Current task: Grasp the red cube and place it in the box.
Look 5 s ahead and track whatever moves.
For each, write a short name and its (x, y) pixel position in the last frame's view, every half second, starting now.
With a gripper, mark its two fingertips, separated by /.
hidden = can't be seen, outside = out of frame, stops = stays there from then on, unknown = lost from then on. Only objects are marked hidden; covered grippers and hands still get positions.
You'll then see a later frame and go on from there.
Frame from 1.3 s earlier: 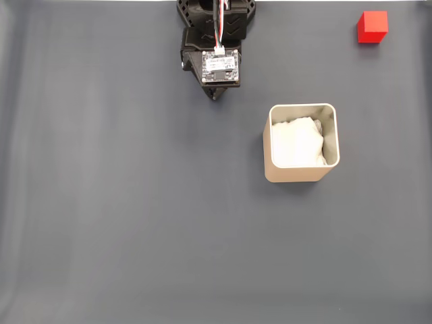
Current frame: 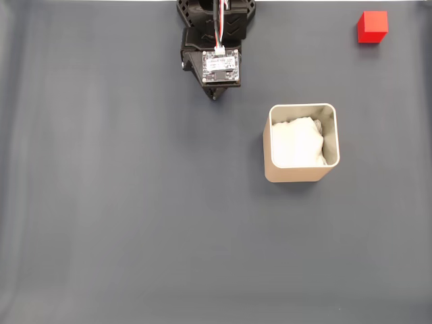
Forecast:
black robot gripper: (213, 100)/(216, 100) (213, 107)/(216, 108) (212, 115)/(216, 115) (211, 122)/(217, 123) (221, 136)/(227, 136) (277, 127)/(281, 126) (341, 76)/(344, 73) (364, 23)/(366, 18) (364, 15)/(367, 7) (362, 18)/(365, 6) (358, 29)/(362, 6)

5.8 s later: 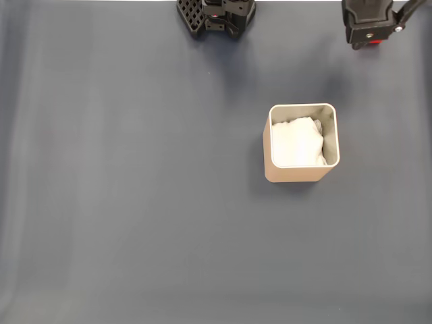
black robot gripper: (356, 49)/(358, 5) (363, 48)/(364, 5) (370, 47)/(369, 4) (373, 43)/(371, 2) (374, 40)/(372, 0) (379, 48)/(377, 3) (378, 51)/(376, 5) (375, 46)/(372, 3) (367, 46)/(364, 5) (360, 45)/(359, 9) (362, 42)/(362, 16)

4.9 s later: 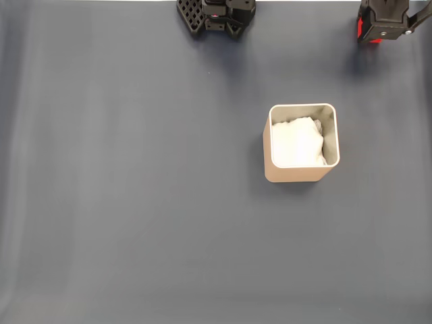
red cube: (373, 27) (383, 24) (393, 14) (399, 16) (388, 49) (360, 78) (330, 106) (314, 120) (309, 124) (308, 127) (303, 134)
black robot gripper: (360, 43)/(360, 16) (370, 40)/(370, 14) (375, 30)/(376, 4) (381, 32)/(384, 5) (368, 60)/(378, 35) (341, 86)/(357, 65) (312, 112)/(332, 94) (297, 124)/(319, 108) (293, 127)/(316, 112) (292, 128)/(319, 110) (290, 128)/(322, 106)

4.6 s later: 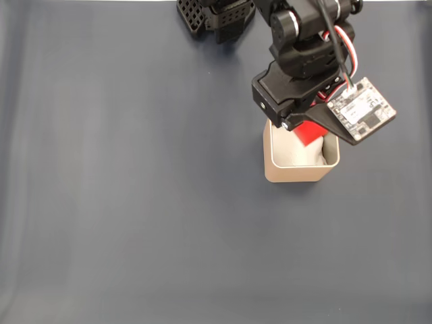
red cube: (308, 128) (301, 135) (296, 141) stops
black robot gripper: (292, 128)/(320, 109) (290, 128)/(322, 106) (289, 129)/(324, 103) (284, 132)/(320, 110) (266, 137)/(299, 124) (236, 134)/(258, 128) (212, 130)/(223, 130) (210, 121)/(215, 122) (209, 115)/(213, 116) (216, 107)/(220, 107) (217, 101)/(220, 101)

